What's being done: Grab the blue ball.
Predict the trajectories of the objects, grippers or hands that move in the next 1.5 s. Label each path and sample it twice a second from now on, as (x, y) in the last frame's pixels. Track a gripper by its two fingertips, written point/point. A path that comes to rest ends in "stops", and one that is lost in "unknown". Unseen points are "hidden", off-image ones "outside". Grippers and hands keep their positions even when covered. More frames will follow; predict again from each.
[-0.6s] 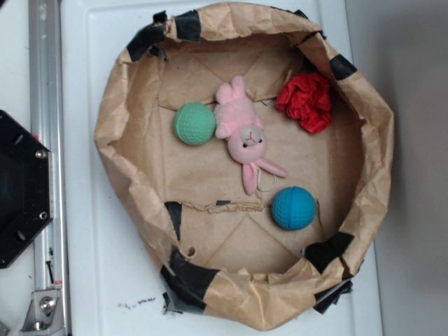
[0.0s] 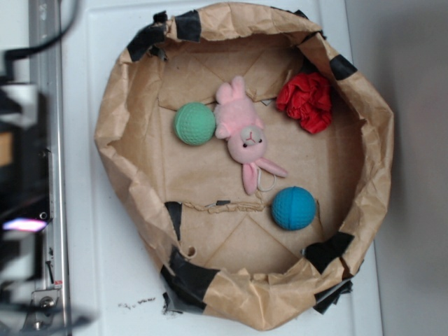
black robot gripper: outside (191, 134)/(182, 229) (226, 138)/(235, 236) (262, 143)/(287, 244)

